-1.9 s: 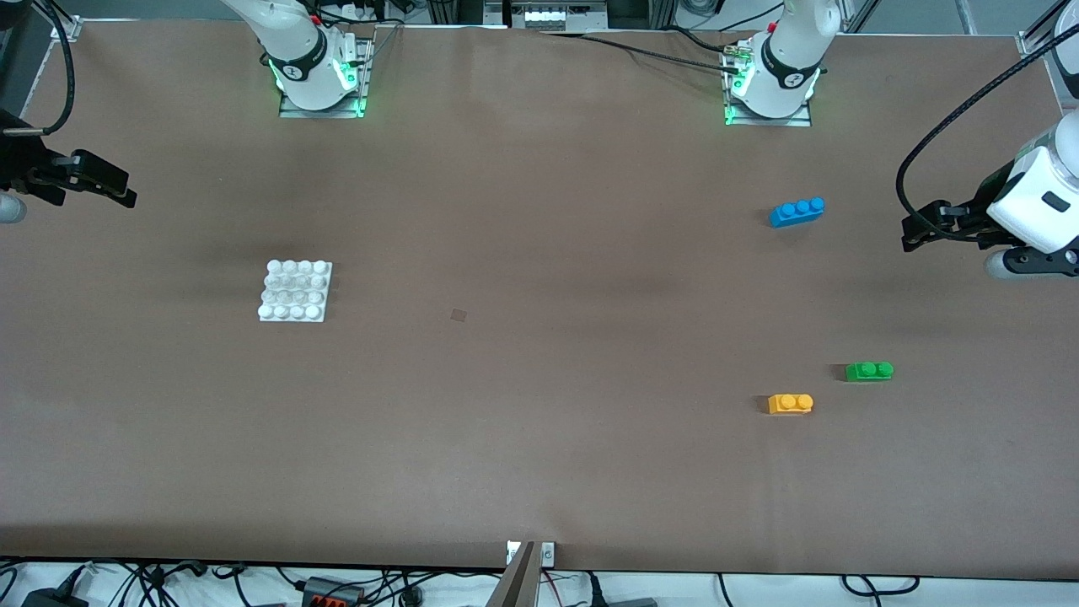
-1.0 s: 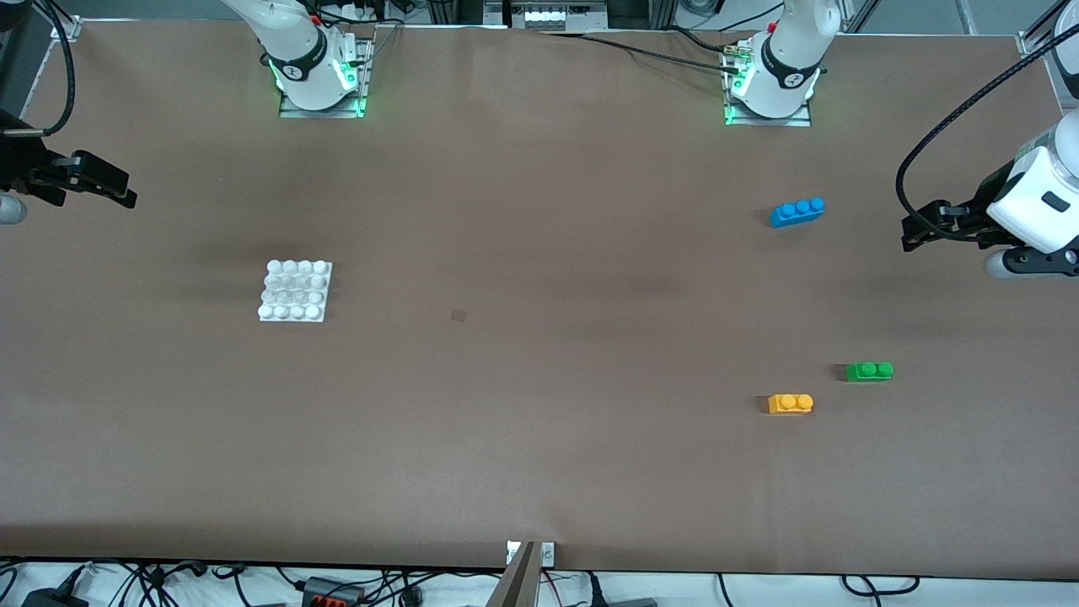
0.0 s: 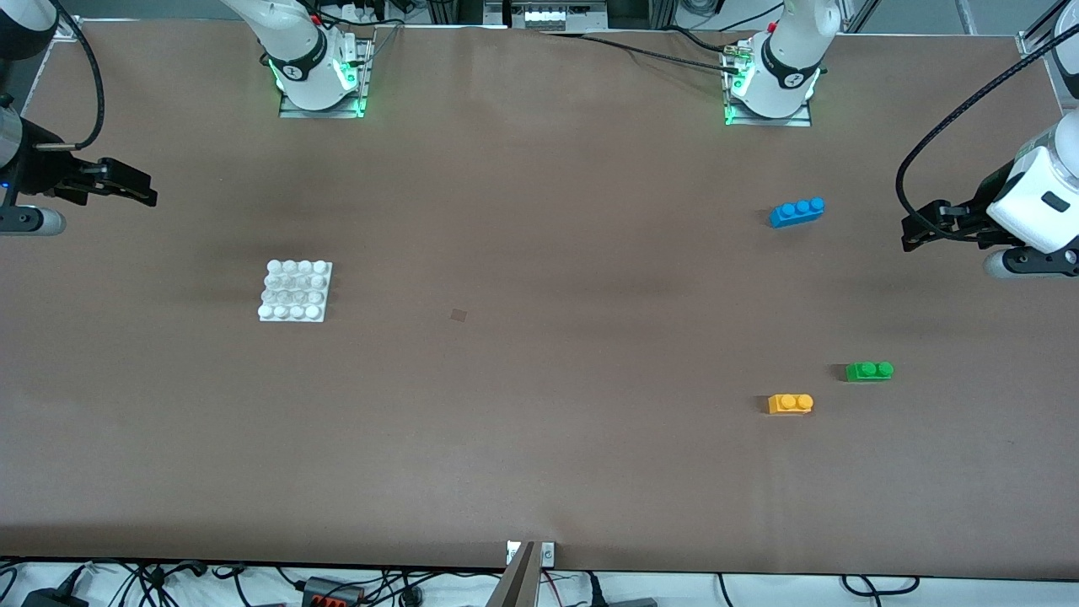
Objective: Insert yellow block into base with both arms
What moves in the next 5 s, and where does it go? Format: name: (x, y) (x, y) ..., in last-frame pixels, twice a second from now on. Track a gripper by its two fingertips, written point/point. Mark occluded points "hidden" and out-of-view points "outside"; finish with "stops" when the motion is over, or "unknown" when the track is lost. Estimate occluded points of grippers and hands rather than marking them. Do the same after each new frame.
white studded base: (295, 290) (295, 290) (295, 290) (295, 290) (295, 290) (295, 290) (295, 290) (295, 290) (298, 291) (317, 289) (363, 289)
robot's right gripper: (87, 198)/(150, 199) (114, 187)/(176, 185) (161, 236)/(218, 233) (207, 281)/(256, 279) (228, 279)/(269, 280) (256, 283)/(284, 284) (262, 284)/(290, 285) (262, 287)/(289, 288) (263, 288)/(288, 288) (282, 288)/(307, 287) (323, 290)/(348, 285)

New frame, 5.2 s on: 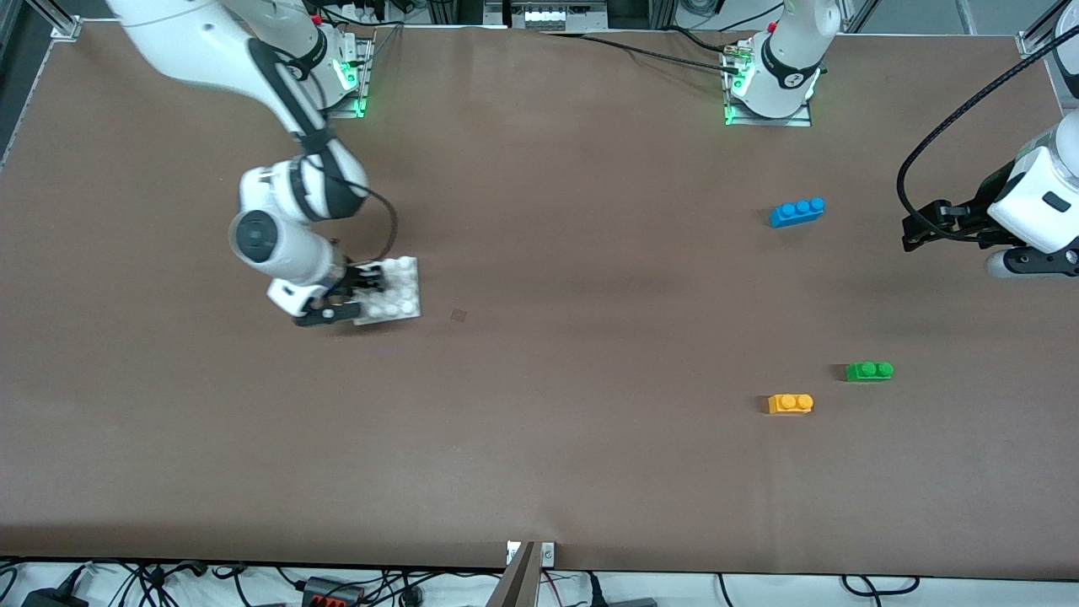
white studded base: (386, 290) (448, 292) (510, 294) (563, 293) (585, 290) stops
robot's left gripper: (907, 246)/(976, 244) (909, 246)/(978, 244) (909, 246)/(978, 244) (909, 246)/(978, 244) (907, 247)/(976, 245) (907, 247)/(975, 244) (860, 310)/(919, 309) (797, 366)/(847, 367) (778, 393)/(826, 396) (771, 405)/(818, 409) (770, 408)/(816, 412)
robot's right gripper: (354, 293)/(380, 288) (424, 295)/(450, 292) (485, 294)/(511, 292) (540, 289)/(563, 288) (546, 287)/(582, 286) (510, 286)/(556, 286) (353, 289)/(409, 282) (155, 261)/(218, 245) (65, 217)/(138, 207) (37, 190)/(108, 186) (38, 185)/(108, 180)

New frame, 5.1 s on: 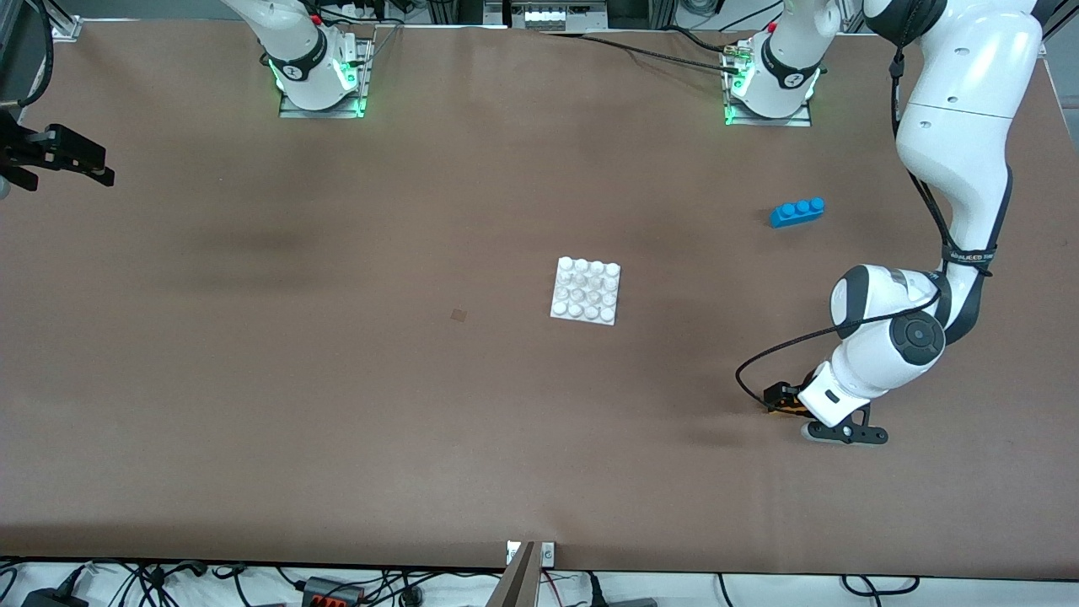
robot's left gripper: (770, 408)/(816, 412) (768, 409)/(813, 413) (768, 409)/(813, 413) (767, 407)/(812, 412) (771, 408)/(809, 412) (764, 403)/(797, 408) (696, 366)/(729, 372) (629, 323)/(663, 326) (594, 291)/(627, 292) (586, 292)/(618, 295) (579, 288)/(611, 291)

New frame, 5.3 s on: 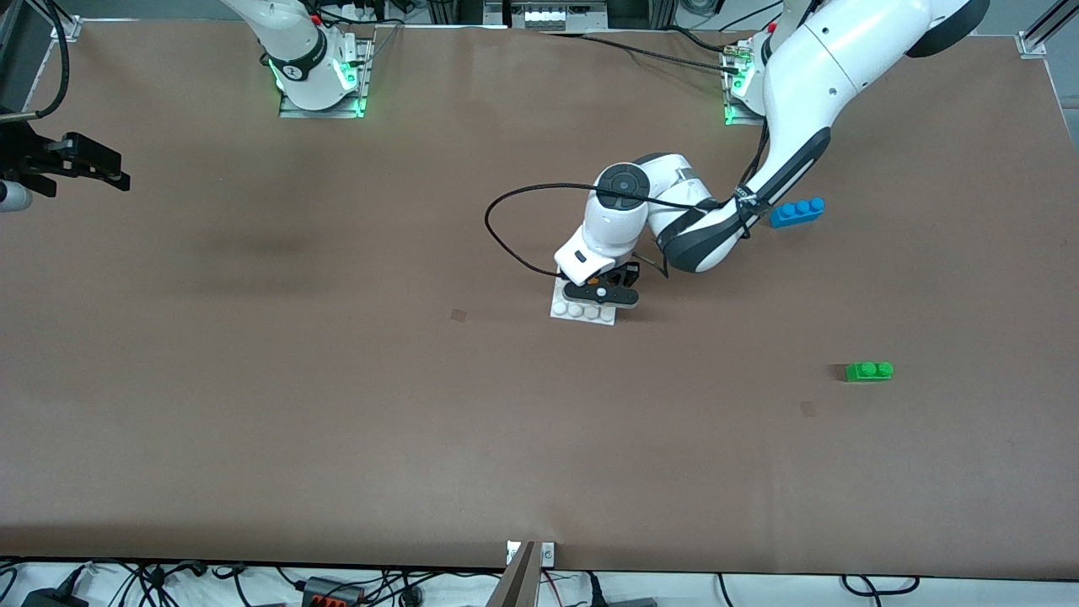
robot's left gripper: (576, 285)/(608, 288) (572, 282)/(603, 287) (574, 285)/(606, 289) (574, 287)/(606, 291) (574, 289)/(605, 292) (574, 286)/(606, 288) (574, 277)/(605, 280) (572, 278)/(610, 281) (586, 299)/(634, 300) (665, 337)/(718, 347) (789, 335)/(846, 353)

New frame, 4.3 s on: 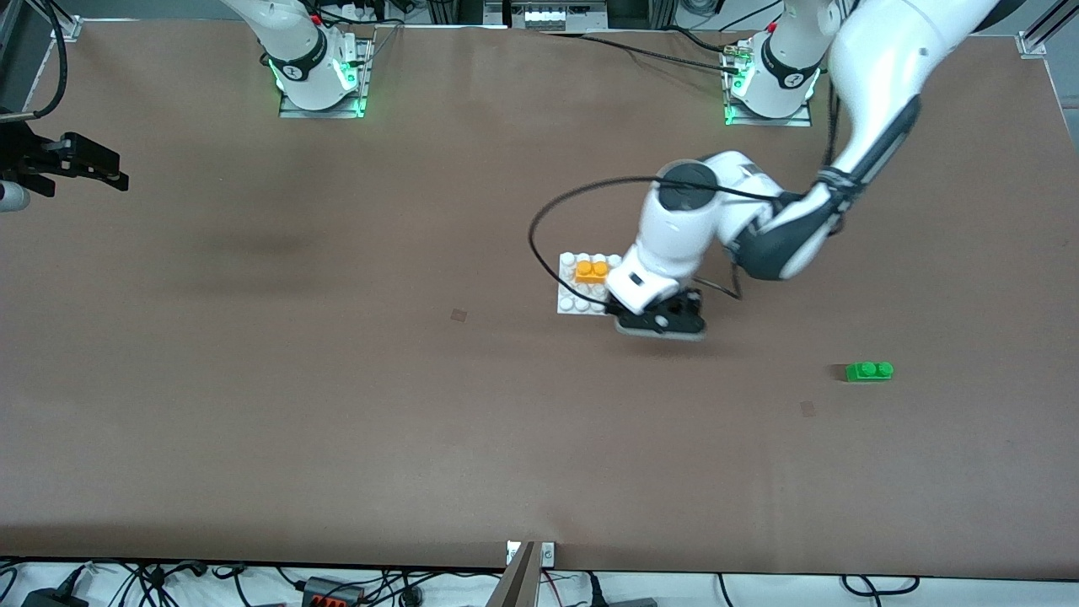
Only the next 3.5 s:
robot's left gripper: (619, 321)/(669, 325) (728, 347)/(782, 364) (837, 306)/(902, 321) (893, 243)/(966, 251) (882, 242)/(952, 251) (867, 242)/(933, 245) stops

